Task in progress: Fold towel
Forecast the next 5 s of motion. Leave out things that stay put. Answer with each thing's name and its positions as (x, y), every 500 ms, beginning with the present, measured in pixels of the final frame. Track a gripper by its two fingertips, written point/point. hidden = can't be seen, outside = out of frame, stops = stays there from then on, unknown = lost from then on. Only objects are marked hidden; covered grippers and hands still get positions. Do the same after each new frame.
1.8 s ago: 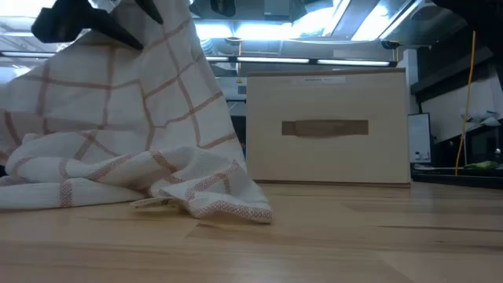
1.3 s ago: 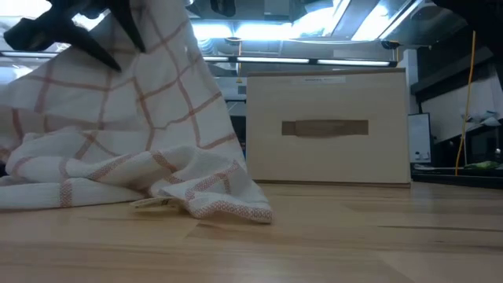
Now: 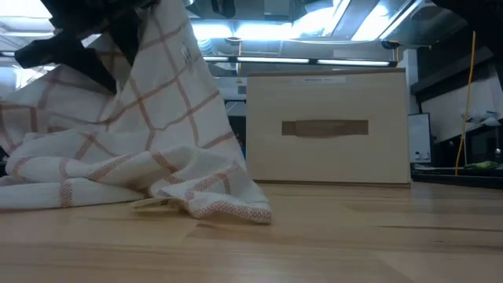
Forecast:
white towel with red checks: (130, 130) (130, 130) (130, 130) (119, 115) (125, 114) (129, 124) (125, 134) (123, 135) (131, 131) (140, 117) (104, 112)
robot's left gripper: (123, 92)/(145, 79) (114, 110)/(138, 99) (121, 107)/(124, 105) (38, 35)/(38, 34) outside outside outside outside outside outside outside
robot's right gripper: outside outside outside outside (181, 8)/(181, 8) (184, 20)/(184, 20) outside outside outside outside outside

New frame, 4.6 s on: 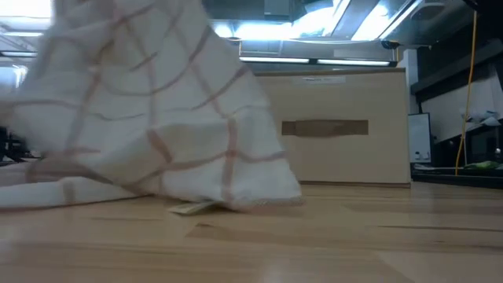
white towel with red checks: (141, 114) (94, 112) (96, 112) (97, 112) (98, 112) (106, 114) (130, 116) (154, 117) (156, 117) (144, 115) (132, 115)
robot's right gripper: outside outside outside outside outside outside outside outside outside/(129, 8) outside outside

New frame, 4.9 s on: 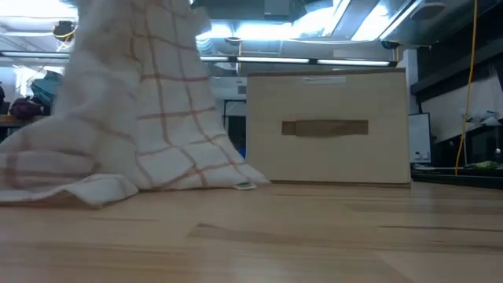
white towel with red checks: (134, 114) (125, 120) (113, 119) (98, 114) (102, 114) (105, 114) (104, 112) (96, 114) (93, 114) stops
robot's right gripper: outside outside outside outside outside outside outside/(227, 22) outside/(201, 7) outside outside outside

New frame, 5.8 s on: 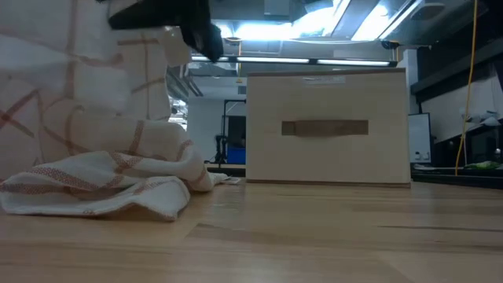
robot's right gripper: (101, 14)/(113, 37) (103, 45)/(116, 62) (120, 33)/(132, 48) (133, 22)/(143, 35) outside/(137, 4) outside outside/(111, 10) outside outside outside outside

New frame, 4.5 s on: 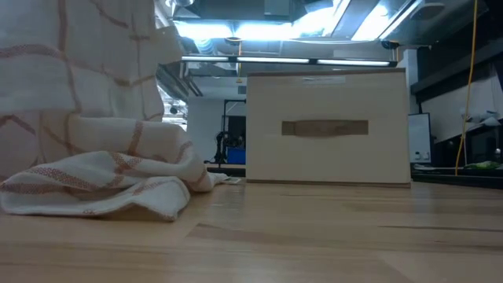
white towel with red checks: (84, 111) (84, 111) (80, 112) (78, 114) (76, 114) (84, 108) (142, 104) (241, 103) (248, 85) (259, 71) (269, 75)
robot's right gripper: outside outside outside (64, 16)/(74, 34) (74, 66)/(83, 80) (126, 57)/(127, 57) outside outside outside outside outside

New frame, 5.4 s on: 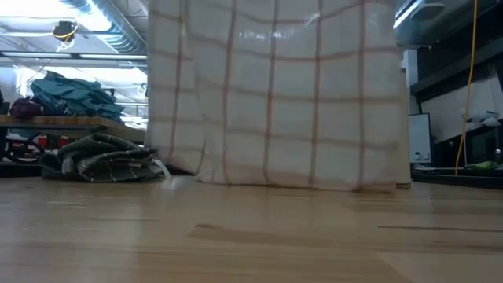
white towel with red checks: (277, 79) (268, 90) (259, 101) (251, 121) (251, 141) (251, 141) (251, 139) (251, 138) (251, 140) (251, 143) (251, 145)

